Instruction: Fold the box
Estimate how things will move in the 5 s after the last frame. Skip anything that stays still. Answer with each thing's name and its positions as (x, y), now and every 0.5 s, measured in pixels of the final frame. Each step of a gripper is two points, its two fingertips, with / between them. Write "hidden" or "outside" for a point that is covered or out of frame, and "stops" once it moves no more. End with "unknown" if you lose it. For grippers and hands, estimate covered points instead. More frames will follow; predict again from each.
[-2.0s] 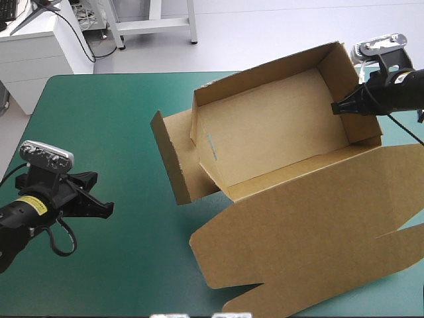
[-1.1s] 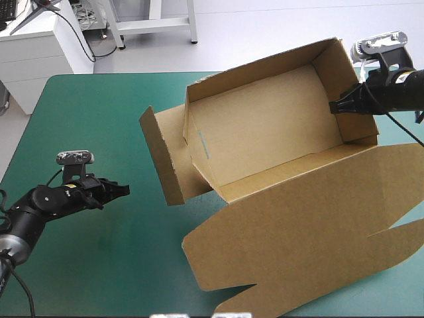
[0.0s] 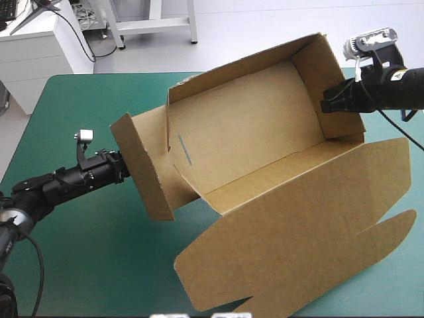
brown cardboard box: (272, 178) (283, 171) (274, 162) (271, 154) (270, 146) (252, 150) (249, 161) (245, 188) (242, 212) (242, 215) (239, 208)
left gripper: (146, 166)/(144, 162) (171, 148)/(169, 144) (179, 144)/(177, 139) (197, 137)/(196, 132) (207, 122)/(205, 117) (195, 114)/(191, 106) (194, 121)/(175, 122) (197, 141)/(173, 142) (201, 160)/(172, 160) (201, 159)/(189, 152) (199, 151)/(193, 141)
right gripper: (321, 106)/(329, 97) (325, 102)/(338, 98) (303, 98)/(321, 96) (295, 94)/(314, 92) (297, 89)/(316, 88) (286, 88)/(305, 88) (279, 95)/(297, 95) (269, 114)/(290, 115) (261, 131)/(284, 133) (258, 132)/(265, 143) (261, 126)/(263, 141)

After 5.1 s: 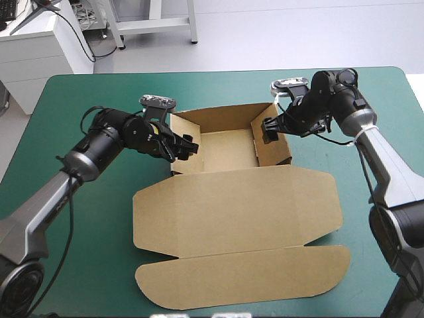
brown cardboard box: (238, 205) (238, 205) (238, 205) (238, 205) (246, 210) (290, 185) (348, 168) (371, 172) stops
left gripper: (198, 148)/(192, 138) (154, 183)/(142, 164) (143, 237)/(134, 216) (138, 273)/(131, 249) (134, 274)/(129, 248) (134, 273)/(129, 247) (135, 270)/(130, 244) stops
right gripper: (262, 125)/(265, 139) (275, 122)/(277, 114) (265, 125)/(269, 129) (256, 135)/(265, 145) (257, 133)/(278, 136) (305, 114)/(327, 116) (382, 103)/(399, 108) (414, 104)/(423, 116) (401, 108)/(410, 121) (376, 116)/(387, 122) (351, 123)/(364, 123)

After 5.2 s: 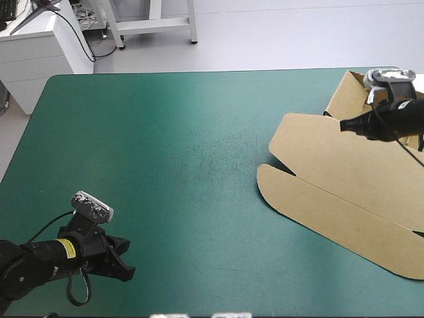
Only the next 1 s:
left gripper: (134, 271)/(130, 243) (130, 290)/(127, 259) (129, 301)/(125, 267)
right gripper: (341, 126)/(354, 123) (326, 248)/(336, 217) (321, 282)/(330, 249)

